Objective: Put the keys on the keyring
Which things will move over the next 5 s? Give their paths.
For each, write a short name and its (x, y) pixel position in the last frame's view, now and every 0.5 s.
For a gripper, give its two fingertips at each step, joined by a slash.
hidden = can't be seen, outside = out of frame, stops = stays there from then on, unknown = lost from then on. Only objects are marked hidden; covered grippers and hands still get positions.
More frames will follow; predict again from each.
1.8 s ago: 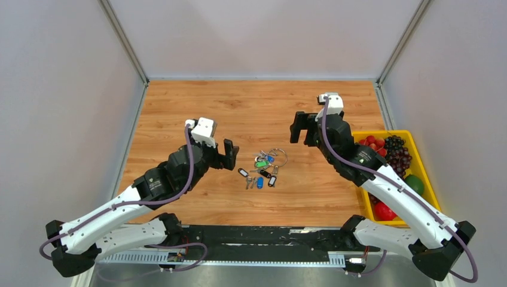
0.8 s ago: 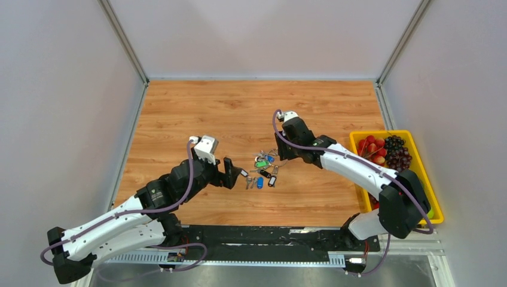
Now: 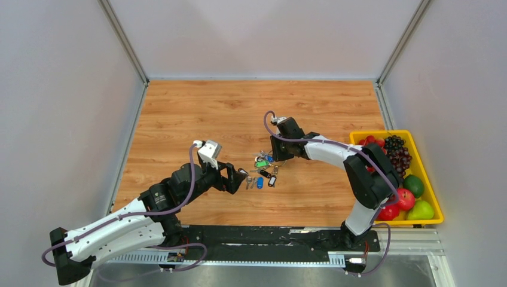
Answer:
large keyring with keys: (270, 164) (270, 164) (270, 164) (270, 164) (270, 164) (269, 163) (267, 160) (267, 163) (259, 168) (252, 171) (249, 174)
robot's left gripper: (227, 164)/(246, 173) (227, 164)/(246, 173) (228, 165)/(247, 174) (228, 165)/(247, 174) (228, 165)/(247, 174) (228, 163)/(248, 173) (231, 159)/(249, 170) (241, 159)/(257, 175) (244, 154)/(258, 175) (248, 147)/(263, 170) (251, 149)/(264, 171)
robot's right gripper: (273, 158)/(278, 157) (271, 158)/(276, 157) (272, 156)/(277, 155) (271, 156)/(275, 155) (273, 155)/(273, 155) (274, 151)/(274, 151) (271, 151)/(271, 151) (272, 156)/(272, 156) (268, 162)/(268, 162) (262, 165)/(262, 165) (256, 167)/(256, 167)

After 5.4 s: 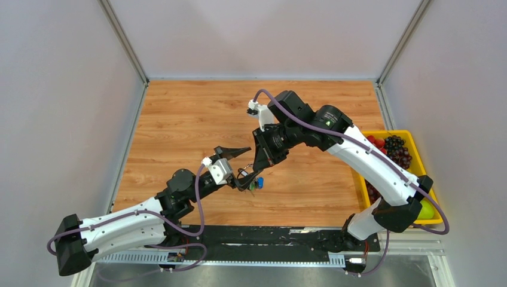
large keyring with keys: (250, 175) (249, 175) (247, 175) (244, 172) (238, 168) (235, 172) (232, 175) stops
robot's left gripper: (250, 147)/(263, 168) (258, 160)/(260, 163) (256, 163)/(256, 164) (253, 162)/(253, 162) (241, 150)/(242, 151) (235, 152)/(235, 152) (236, 156)/(236, 157) stops
robot's right gripper: (254, 169)/(254, 169) (253, 169)/(253, 169) (249, 172)/(255, 169) (259, 164)/(271, 153) (259, 161)/(274, 145) (239, 166)/(247, 156) (229, 156)/(237, 149) (228, 154)/(232, 150) (226, 152)/(229, 150) stops

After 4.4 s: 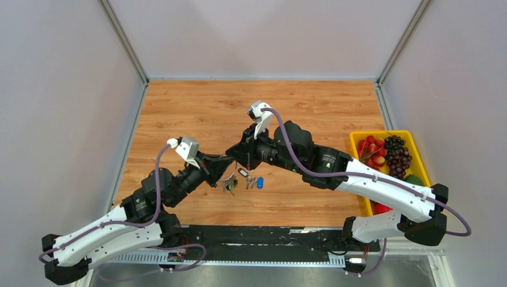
large keyring with keys: (231, 175) (234, 176) (238, 177) (241, 178) (239, 178) (239, 178) (241, 178) (240, 177) (235, 172) (227, 166) (219, 164)
robot's left gripper: (233, 156)/(233, 156) (233, 156)/(234, 157) (234, 158)/(240, 166) (234, 156)/(241, 169) (237, 155)/(245, 170) (243, 159)/(246, 165) (243, 160)/(244, 163) (243, 160)/(243, 160) (238, 155)/(238, 155) (226, 147)/(226, 147) (217, 143)/(217, 143)
robot's right gripper: (226, 152)/(227, 151) (227, 152)/(227, 152) (233, 152)/(233, 152) (238, 153)/(238, 153) (240, 156)/(240, 156) (238, 156)/(238, 156) (238, 156)/(238, 156) (237, 156)/(237, 156) (238, 156)/(244, 152) (250, 157)/(260, 151) (257, 173)/(265, 168)

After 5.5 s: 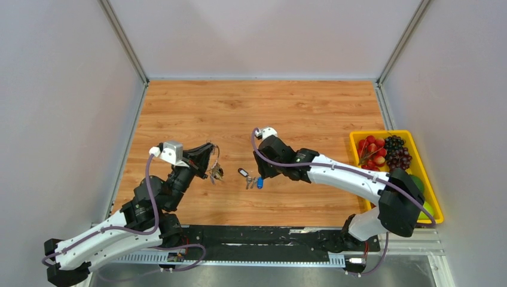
large keyring with keys: (215, 165) (215, 166) (215, 166) (214, 166) (214, 166) (214, 166) (214, 167) (216, 168) (221, 171) (226, 174) (227, 177)
key with blue tag: (257, 182) (257, 182) (257, 182) (257, 182) (258, 183) (258, 183) (258, 182) (261, 173) (260, 170) (252, 174) (244, 174)
robot's left gripper: (213, 143)/(213, 143) (213, 145)/(213, 145) (212, 145)/(212, 145) (211, 146)/(211, 146) (211, 146)/(211, 146) (212, 146)/(212, 146) (212, 146)/(212, 146) (214, 148)/(214, 148) (222, 150)/(222, 150) (228, 154)/(228, 154) (230, 156)/(230, 156)
robot's right gripper: (260, 171)/(269, 167) (252, 177)/(263, 175) (249, 180)/(260, 179) (251, 177)/(260, 178) (253, 177)/(260, 177) (256, 177)/(257, 177) (257, 177)/(257, 177) (260, 166)/(260, 166) (260, 163)/(260, 163) (252, 168)/(252, 168) (243, 173)/(243, 173)

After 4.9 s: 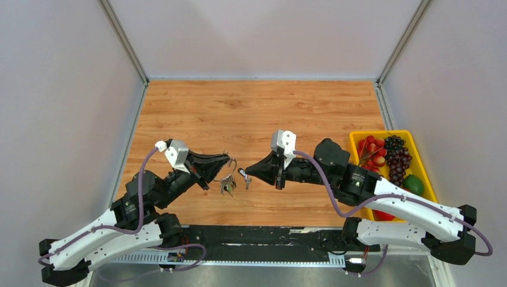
large keyring with keys: (227, 176) (227, 181) (227, 186) (227, 191) (228, 196) (229, 198) (228, 199) (228, 200) (227, 202) stops
key with blue tag: (245, 174) (238, 178) (236, 181) (237, 182) (236, 184) (233, 185) (234, 189) (232, 191) (232, 189) stops
robot's left gripper: (230, 155)/(230, 155) (232, 160)/(232, 160) (234, 167)/(234, 167) (233, 172)/(233, 172) (234, 177)/(234, 177) (236, 179)/(236, 179) (235, 180)/(235, 180) (235, 181)/(235, 181) (234, 184)/(234, 184) (234, 186)/(234, 186) (234, 189)/(234, 189)
robot's right gripper: (245, 171)/(245, 171) (234, 180)/(234, 180) (232, 182)/(232, 182) (241, 183)/(241, 183) (237, 184)/(237, 184) (234, 187)/(234, 187) (232, 188)/(232, 188) (230, 188)/(230, 188) (230, 186)/(230, 186) stops

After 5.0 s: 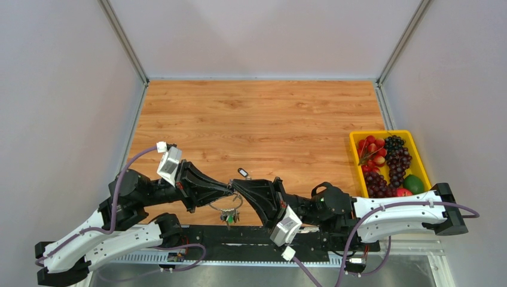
large keyring with keys: (228, 205) (230, 208) (230, 212) (228, 216) (227, 216) (227, 212) (230, 208) (237, 194) (259, 174) (268, 162) (265, 165)
key with blue tag: (233, 186) (235, 187) (233, 193) (229, 199) (227, 197) (227, 195) (225, 191) (220, 180) (265, 192) (270, 171) (262, 176)
robot's left gripper: (234, 189)/(234, 189) (237, 191)/(237, 191) (240, 195)/(240, 195) (229, 202)/(229, 202) (229, 199)/(229, 199) (229, 197)/(229, 197) (230, 197)/(230, 197) (225, 180)/(225, 185) (203, 161)/(206, 165) stops
robot's right gripper: (233, 184)/(233, 184) (234, 179)/(236, 174) (239, 184)/(246, 168) (251, 204)/(254, 181) (248, 212)/(249, 191) (239, 222)/(239, 205) (235, 211)/(235, 211) (242, 197)/(242, 197) (264, 174)/(264, 174) (273, 163)/(273, 163) (273, 158)/(274, 158)

